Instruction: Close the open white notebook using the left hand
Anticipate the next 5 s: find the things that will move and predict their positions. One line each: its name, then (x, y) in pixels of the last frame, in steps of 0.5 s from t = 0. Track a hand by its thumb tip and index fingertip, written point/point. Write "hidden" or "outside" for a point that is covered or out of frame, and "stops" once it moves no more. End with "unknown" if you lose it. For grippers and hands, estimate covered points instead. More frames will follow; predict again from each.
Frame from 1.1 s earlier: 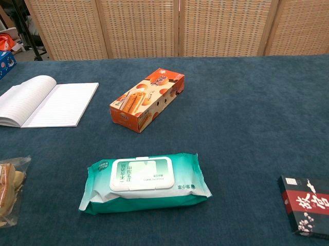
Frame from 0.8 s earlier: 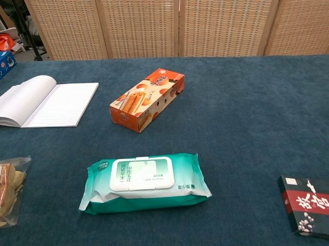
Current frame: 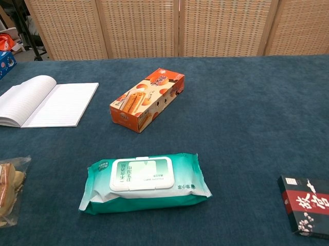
white notebook with yellow cover: (41, 103) (41, 103) (41, 103) (41, 103) (41, 103) (41, 103) (41, 103) (41, 103) (45, 99) (47, 94) (52, 87)
left robot hand: outside outside outside (0, 113)/(6, 85) (0, 113)/(16, 86) (0, 113)/(18, 86) (0, 114)/(21, 87) (0, 115)/(22, 88) (1, 114)/(25, 88) (6, 106)/(29, 78) (16, 96)/(38, 66)

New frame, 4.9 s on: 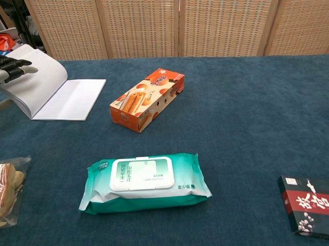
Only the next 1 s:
white notebook with yellow cover: (50, 87) (58, 85) (73, 96)
left robot hand: (15, 99)/(38, 70) (22, 84)/(42, 49) (26, 76)/(44, 35)

